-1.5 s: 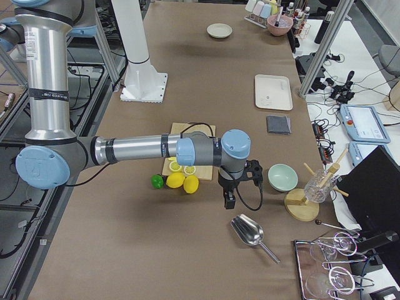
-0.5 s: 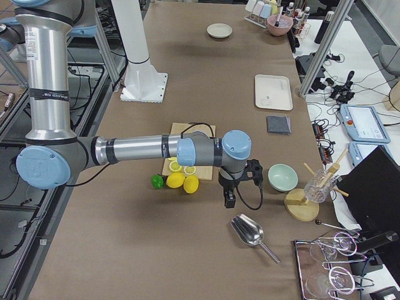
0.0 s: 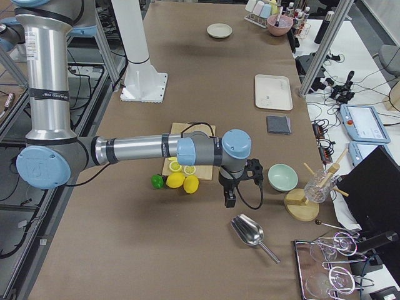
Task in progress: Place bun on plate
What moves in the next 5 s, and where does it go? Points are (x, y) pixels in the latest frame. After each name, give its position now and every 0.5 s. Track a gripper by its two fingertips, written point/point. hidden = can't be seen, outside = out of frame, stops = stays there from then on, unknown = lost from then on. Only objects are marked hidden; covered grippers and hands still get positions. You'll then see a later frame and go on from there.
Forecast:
robot's left gripper: outside outside outside outside outside/(226, 2) (228, 3)/(226, 7) (225, 12)/(224, 16) (222, 19)/(221, 23) (221, 23)/(220, 26) (220, 25)/(220, 25) (228, 18)/(228, 18)
robot's right gripper: (224, 183)/(227, 204) (224, 183)/(227, 205) (224, 183)/(227, 205) (224, 183)/(227, 204) (225, 180)/(228, 201) (226, 178)/(229, 199) (226, 176)/(230, 197) (227, 174)/(232, 195) (228, 173)/(233, 193) (229, 171)/(234, 192) (229, 166)/(234, 187)

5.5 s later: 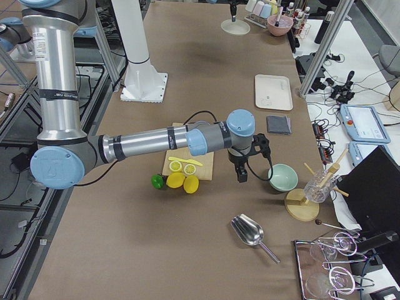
round cream plate: (236, 27) (233, 54) (225, 75) (221, 82) (219, 85) (216, 89) stops
small pale bun: hidden (193, 139) (193, 139) (193, 139) (193, 139) (193, 139) (194, 137) (196, 136) (202, 119) (208, 100) (212, 88)
robot's left gripper: (234, 21)/(234, 21) (230, 47)/(230, 47) (220, 68)/(221, 68) (212, 78)/(212, 78) (214, 75)/(216, 78) (218, 69)/(222, 73) (222, 64)/(226, 69) (223, 62)/(227, 66) (228, 52)/(231, 56) (233, 39)/(235, 44) (235, 35)/(237, 40)
robot's right gripper: (234, 160)/(240, 179) (235, 132)/(238, 148) (220, 115)/(220, 129) (212, 115)/(211, 129) (206, 122)/(206, 136) (198, 128)/(198, 141) (194, 132)/(194, 144) (197, 135)/(197, 138) (204, 114)/(204, 116) (210, 92)/(210, 93) (214, 89)/(214, 90)

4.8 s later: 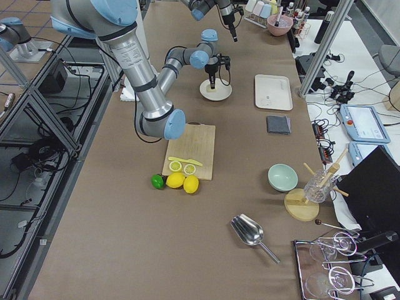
robot's left gripper: (234, 36)/(236, 41) (236, 33)/(238, 39) (236, 33)/(238, 39) (235, 34)/(238, 40) (231, 35)/(233, 42) (232, 15)/(231, 21) outside outside stops
robot's right gripper: (213, 88)/(213, 89) (215, 89)/(215, 90) (215, 88)/(215, 91) (212, 80)/(213, 90) (223, 74)/(223, 84) (243, 110)/(247, 123) (238, 158)/(243, 177) (224, 189)/(227, 211) (220, 197)/(222, 220) stops

